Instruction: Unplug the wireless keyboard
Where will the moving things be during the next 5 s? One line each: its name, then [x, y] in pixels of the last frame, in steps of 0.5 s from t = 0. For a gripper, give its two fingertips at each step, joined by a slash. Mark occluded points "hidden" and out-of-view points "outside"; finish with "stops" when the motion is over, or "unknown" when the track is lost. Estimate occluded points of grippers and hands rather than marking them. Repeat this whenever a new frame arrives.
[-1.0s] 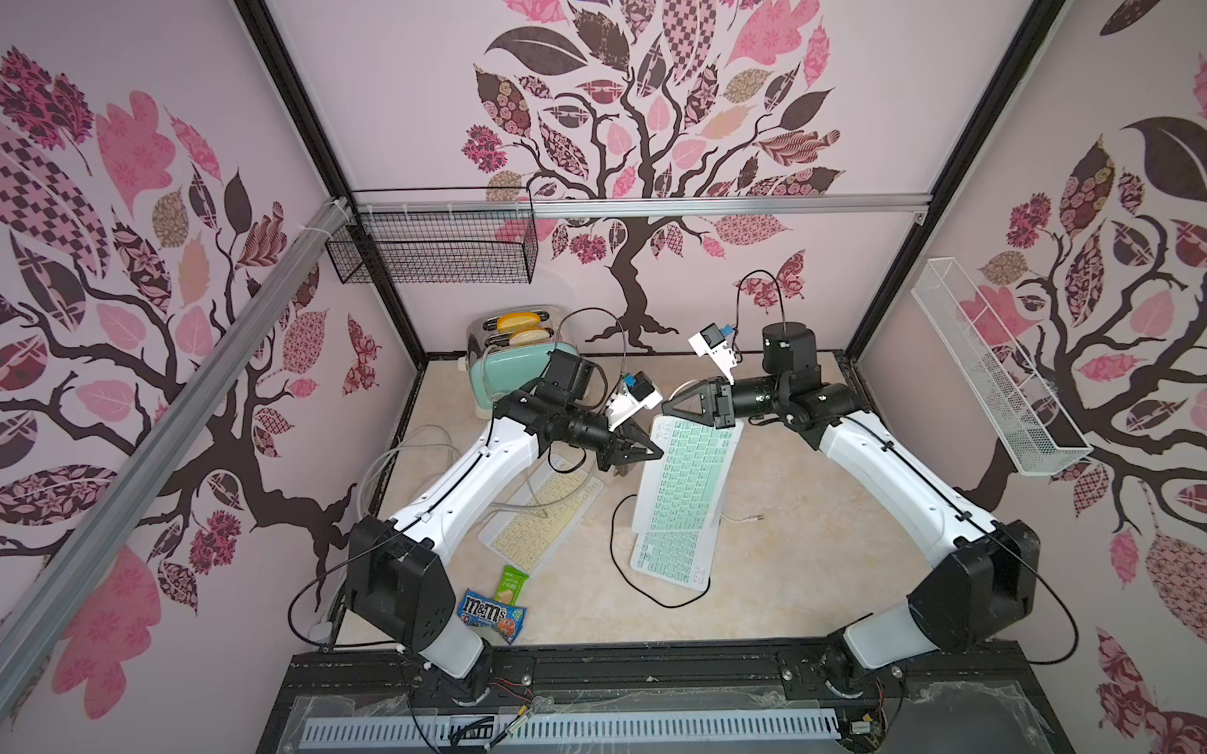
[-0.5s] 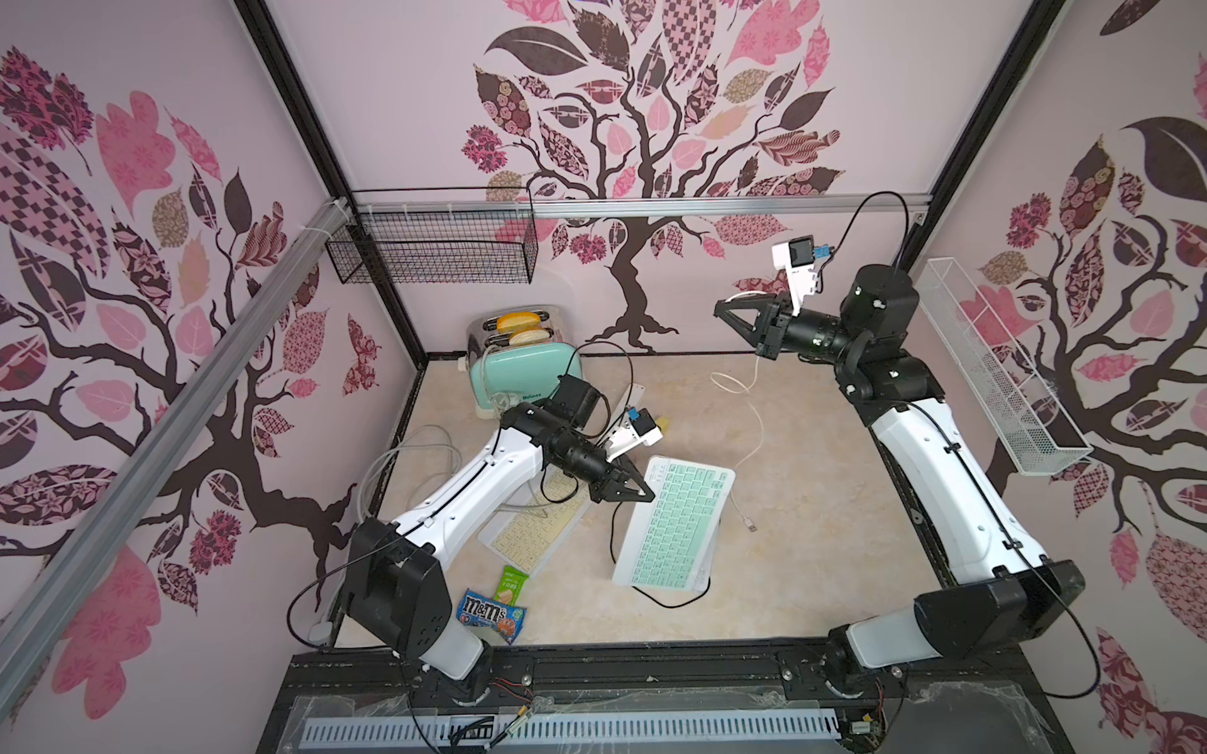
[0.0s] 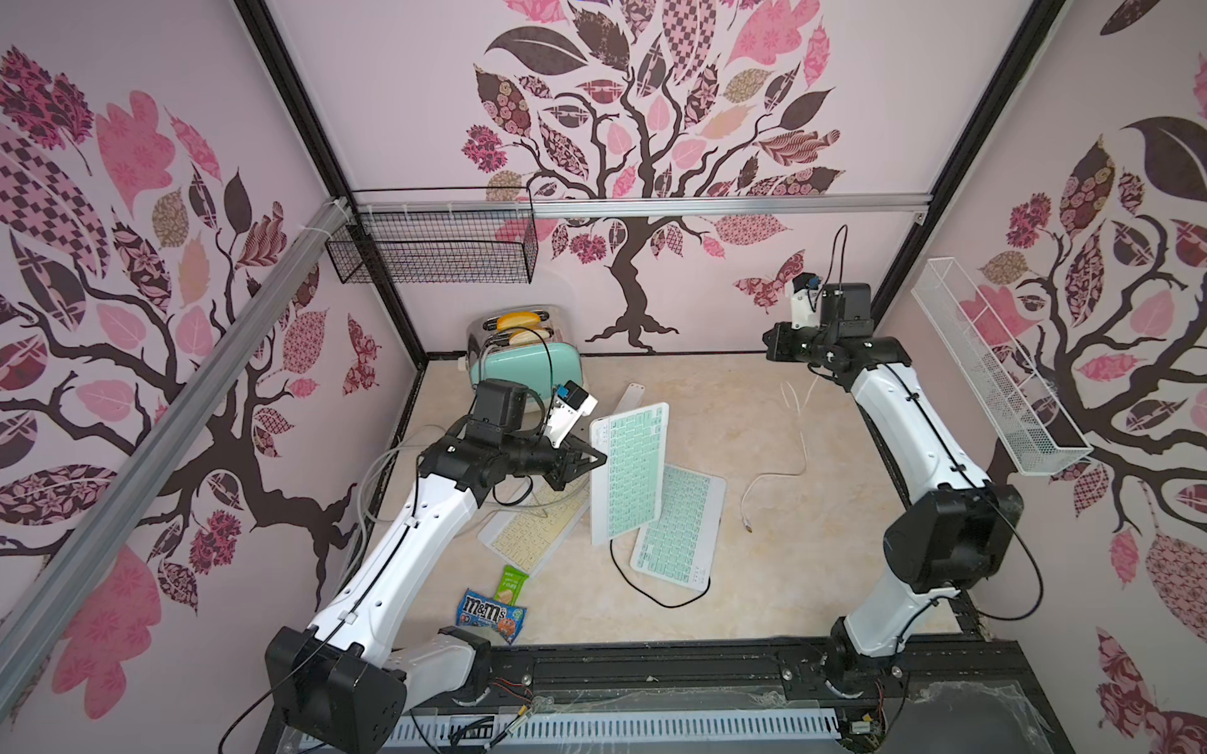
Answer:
white keyboard with mint keys: [630, 471] [624, 462] [625, 448] [640, 433] [652, 437] [651, 437] [662, 428] [676, 413] [687, 412] [726, 409] [749, 410]
robot's left gripper: [604, 458]/[605, 460] [600, 450]/[602, 451] [600, 433]/[602, 434] [616, 417]/[618, 418] [616, 417]/[617, 418] [615, 417]/[616, 418] [575, 394]/[588, 395] [546, 426]/[565, 427] [544, 438]/[562, 440] stops
robot's right gripper: [762, 336]/[763, 336] [748, 398]/[752, 399] [747, 382]/[774, 396] [699, 408]/[707, 413] [678, 418]/[671, 412] [672, 419]/[671, 419] [676, 405]/[676, 405] [686, 405]/[687, 405] [679, 392]/[680, 392] [715, 392]/[716, 392] [775, 393]/[776, 393]

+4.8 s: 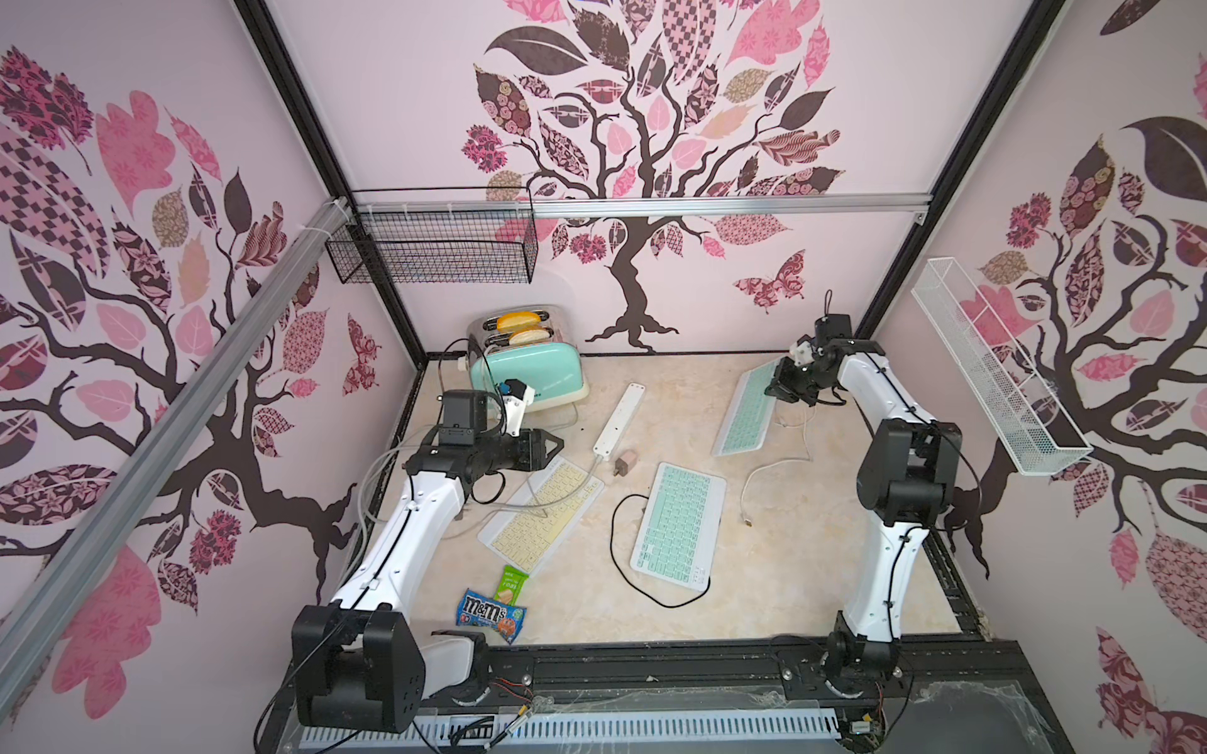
white keyboard with mint keys: [749, 407] [751, 415] [780, 430] [794, 446] [788, 456] stops
robot's left gripper: [545, 443]/[564, 444] [546, 446]/[565, 447] [547, 446]/[566, 447] [548, 446]/[566, 448] [548, 447]/[566, 448] [528, 449]/[549, 449] [483, 445]/[522, 444] [460, 461]/[505, 458] [466, 456]/[511, 452] stops
robot's right gripper: [764, 392]/[765, 392] [770, 400]/[771, 401] [821, 411]/[821, 412] [816, 437]/[821, 453] [823, 450]/[842, 475] [769, 461]/[811, 466] [771, 447]/[813, 451] stops

